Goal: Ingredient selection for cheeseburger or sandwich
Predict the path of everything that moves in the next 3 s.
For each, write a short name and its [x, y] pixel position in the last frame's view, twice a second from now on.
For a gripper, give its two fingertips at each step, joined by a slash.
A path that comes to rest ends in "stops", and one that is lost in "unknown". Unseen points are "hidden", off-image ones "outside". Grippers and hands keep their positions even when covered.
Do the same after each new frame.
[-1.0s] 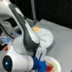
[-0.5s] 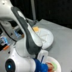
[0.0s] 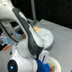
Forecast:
slice of toy bread: [50, 67] [52, 67] [54, 64] stops
gripper: [47, 66]/[47, 65] [47, 66]/[48, 64] [46, 70]/[49, 61] [45, 71]/[48, 60] [42, 69]/[46, 57] [37, 59]/[43, 48] [31, 44]/[39, 36]

